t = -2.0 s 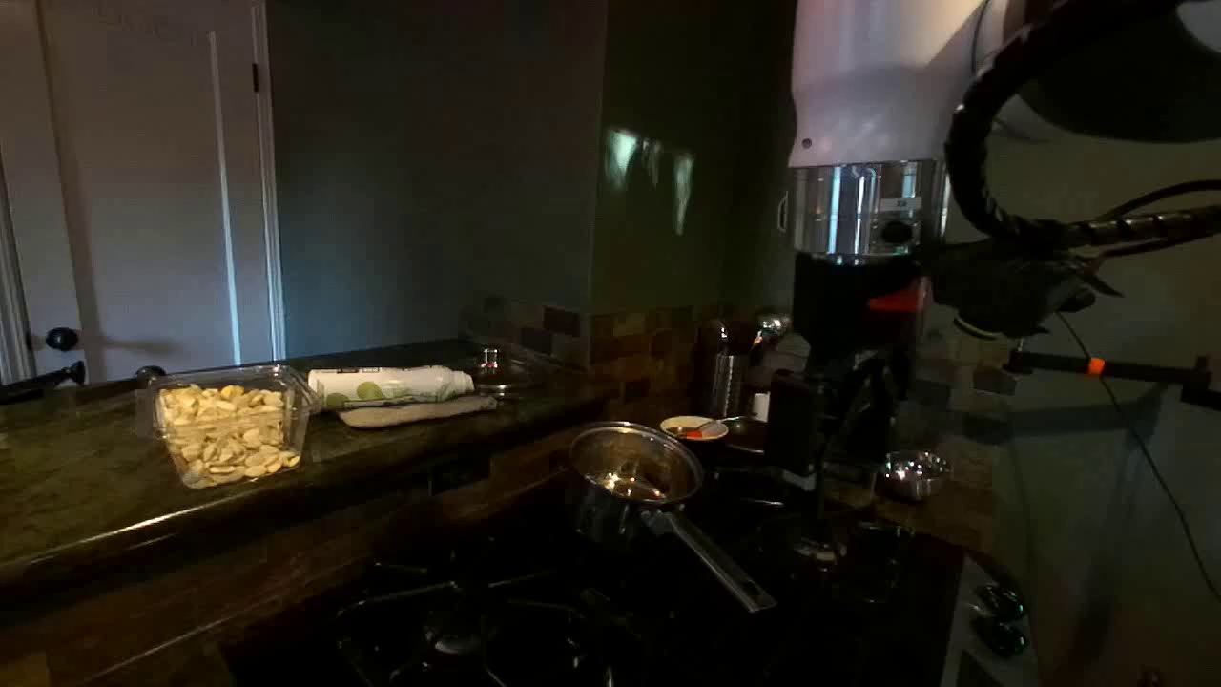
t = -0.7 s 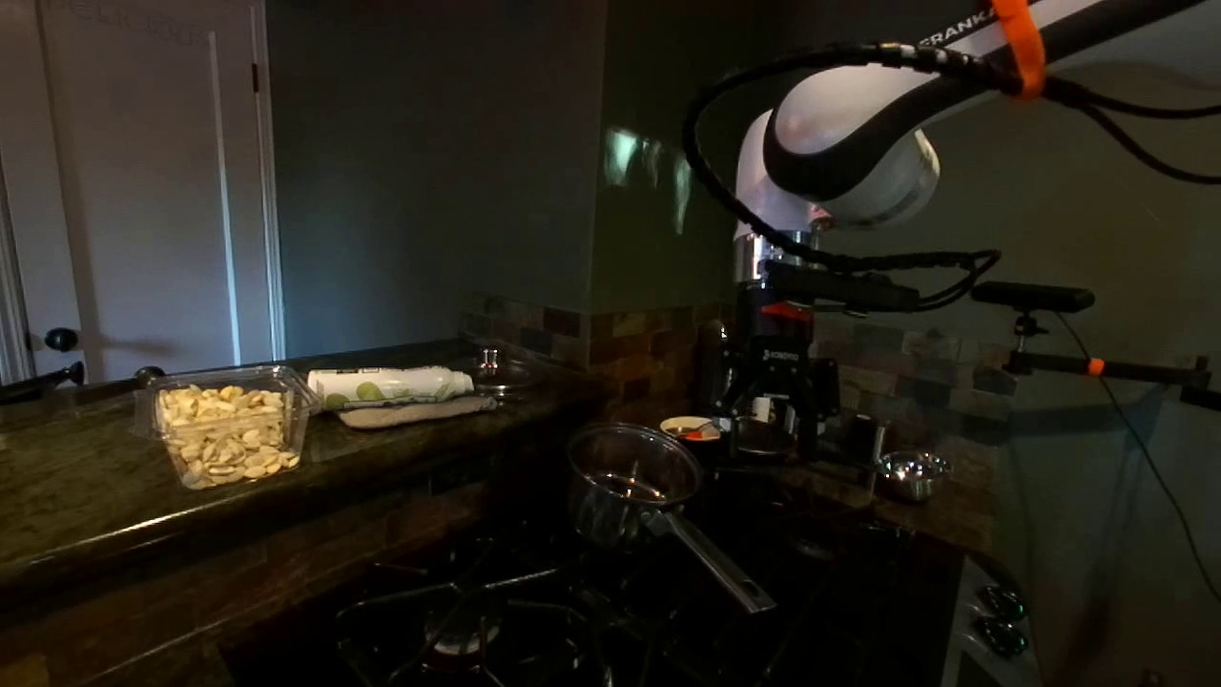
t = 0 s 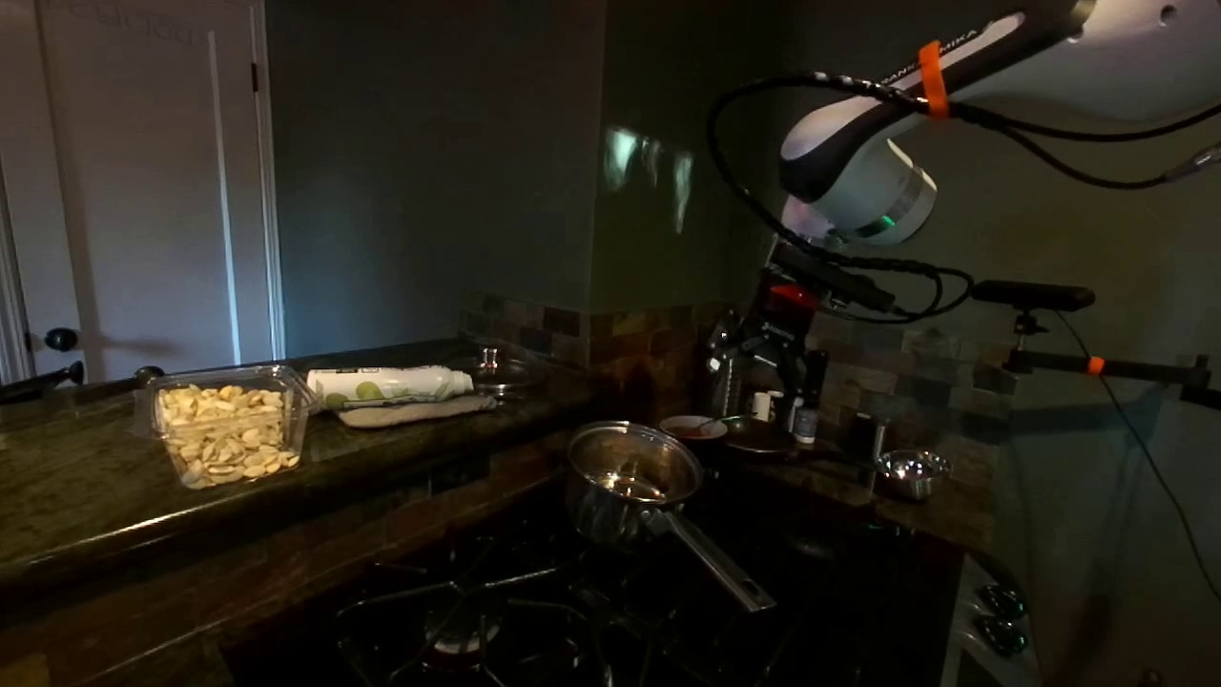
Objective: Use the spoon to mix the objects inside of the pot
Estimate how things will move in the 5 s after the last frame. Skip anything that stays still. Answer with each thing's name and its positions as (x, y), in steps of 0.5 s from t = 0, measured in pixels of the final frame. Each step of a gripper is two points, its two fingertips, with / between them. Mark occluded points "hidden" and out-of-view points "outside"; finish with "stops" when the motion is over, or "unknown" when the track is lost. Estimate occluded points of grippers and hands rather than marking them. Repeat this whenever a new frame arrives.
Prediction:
gripper: (779, 426)/(716, 399) (771, 432)/(722, 396) (765, 432)/(717, 396) (751, 394)/(714, 349) (762, 358)/(741, 310) (734, 376)/(725, 325) (750, 407)/(734, 361) (767, 418)/(743, 377) (762, 428)/(738, 386) (756, 432)/(735, 397) (748, 432)/(737, 413)

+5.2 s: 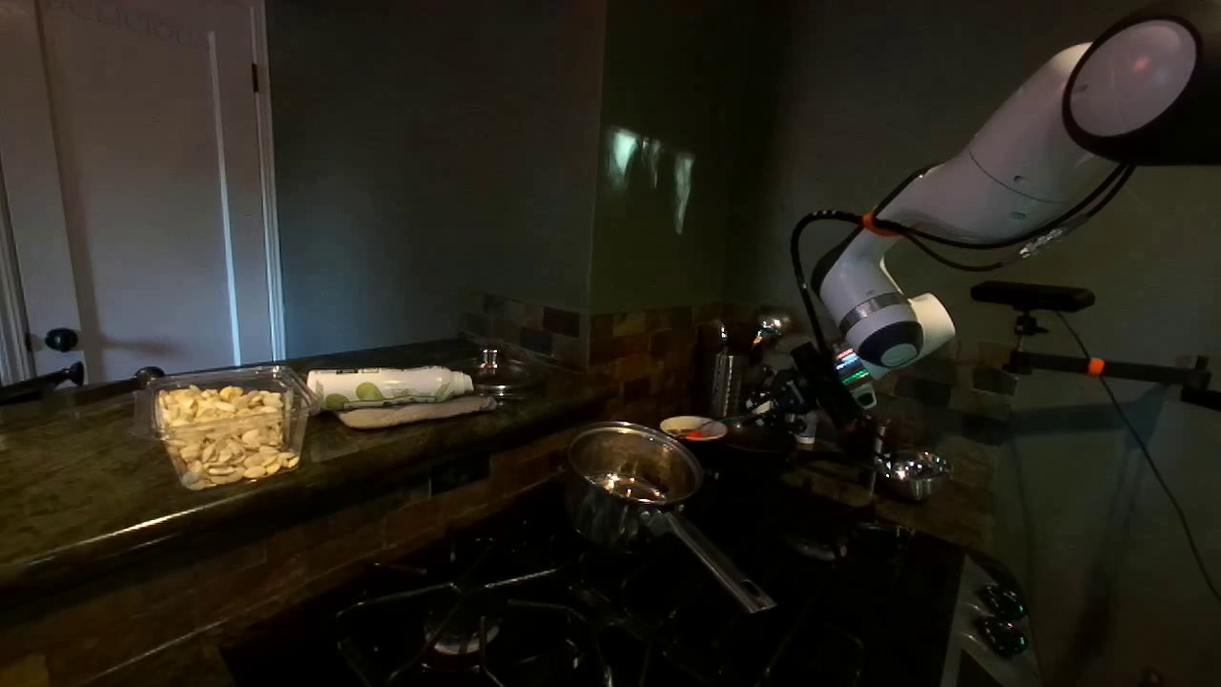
metal spoon: (717, 424) (723, 420) (728, 402) (730, 380) (733, 356) (733, 335) (717, 346) (699, 357) (673, 372) (662, 397) (660, 433)
red spatula: (702, 429) (715, 445) stops
gripper: (744, 427)/(739, 419) (737, 424)/(736, 423) (738, 408)/(738, 406) (743, 380)/(742, 379) (758, 348)/(757, 346) (759, 311)/(759, 309) (751, 311)/(751, 310) (713, 303)/(713, 302) (681, 314)/(681, 313) (665, 331)/(665, 331) (665, 379)/(665, 379)

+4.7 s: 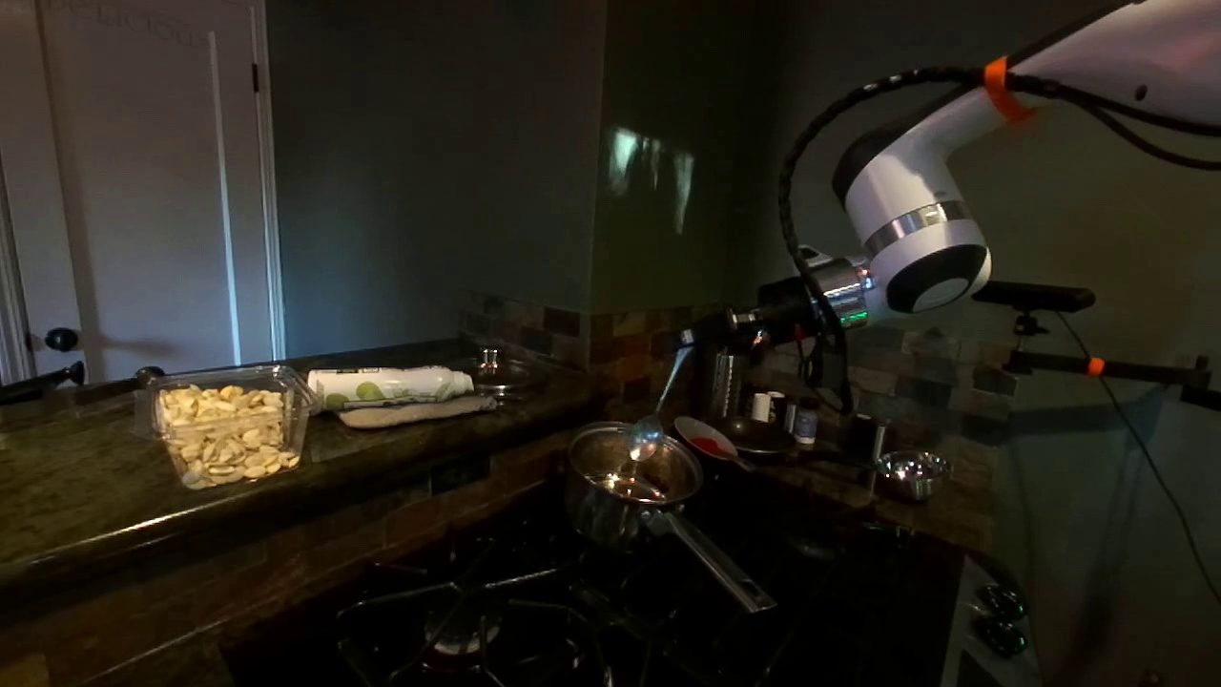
metal spoon: (660, 406) (660, 446) (656, 468) (636, 471) (601, 463) (626, 461) (647, 463) (653, 476) (614, 490) (575, 474) (576, 453)
steel saucepan: (641, 494) (641, 494) (641, 494) (639, 496) (628, 504) (629, 495) (630, 489) (638, 489) (610, 510) (597, 519) (597, 519)
pale pasta pieces: hidden hidden hidden hidden (626, 521) hidden hidden hidden (599, 532) stops
gripper: (664, 350)/(664, 350) (664, 390)/(664, 390) (660, 417)/(659, 417) (629, 431)/(629, 431) (592, 408)/(592, 409) (610, 393)/(609, 394) (647, 414)/(646, 415) (642, 433)/(642, 434) (610, 441)/(610, 441) (573, 418)/(573, 418) (576, 396)/(576, 396)

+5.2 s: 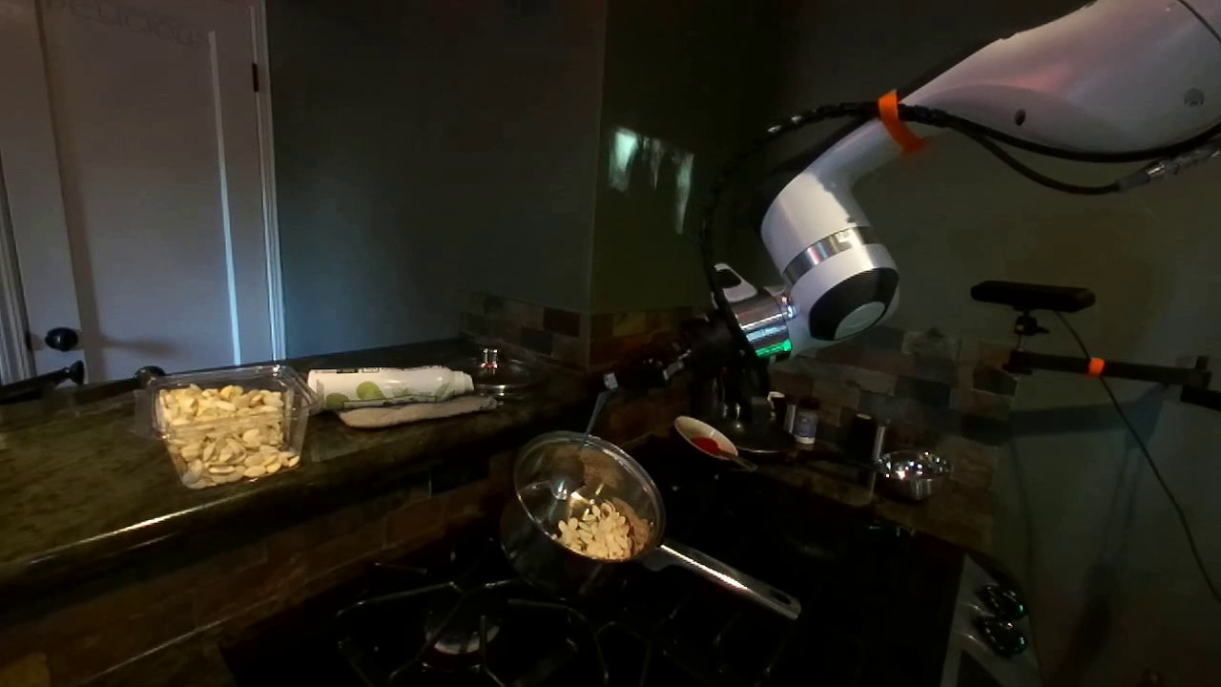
metal spoon: (584, 448) (622, 463) (651, 475) (653, 479) (614, 474) (611, 421) (648, 384) (674, 386) (693, 388) stops
steel saucepan: (597, 519) (614, 506) (622, 498) (630, 499) (610, 517) stops
gripper: (585, 391)/(585, 392) (619, 418)/(619, 420) (643, 435)/(644, 436) (640, 441)/(641, 441) (605, 417)/(605, 417) (620, 358)/(620, 358) (662, 333)/(661, 332) (697, 345)/(696, 344) (704, 356)/(704, 355) stops

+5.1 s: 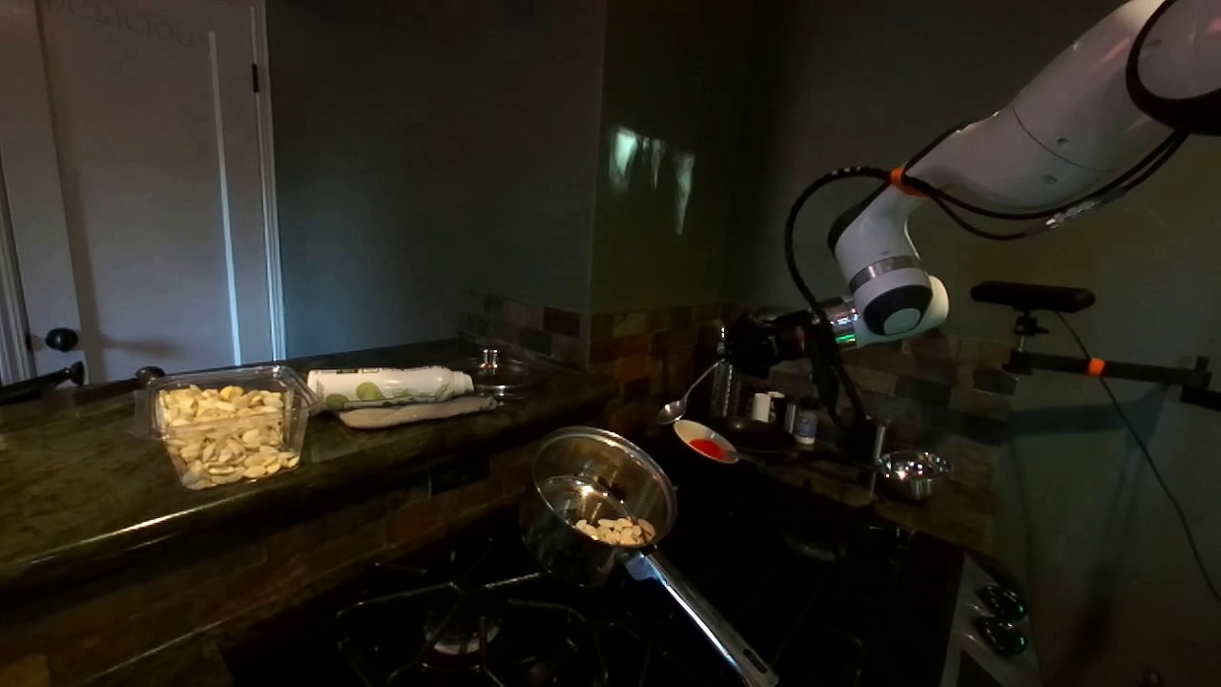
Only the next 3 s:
metal spoon: (691, 391) (699, 394) (707, 406) (701, 415) (683, 426) stops
small white dish: (706, 439) (706, 439) (705, 439) (695, 440) (666, 444) stops
red spatula: (717, 450) (717, 450) (716, 449) (698, 444) (647, 435) hidden hidden
gripper: (705, 365)/(705, 363) (713, 364)/(713, 362) (720, 377)/(720, 376) (708, 387)/(707, 386) (699, 410)/(692, 403) (715, 412)/(694, 395) (717, 385)/(698, 363)

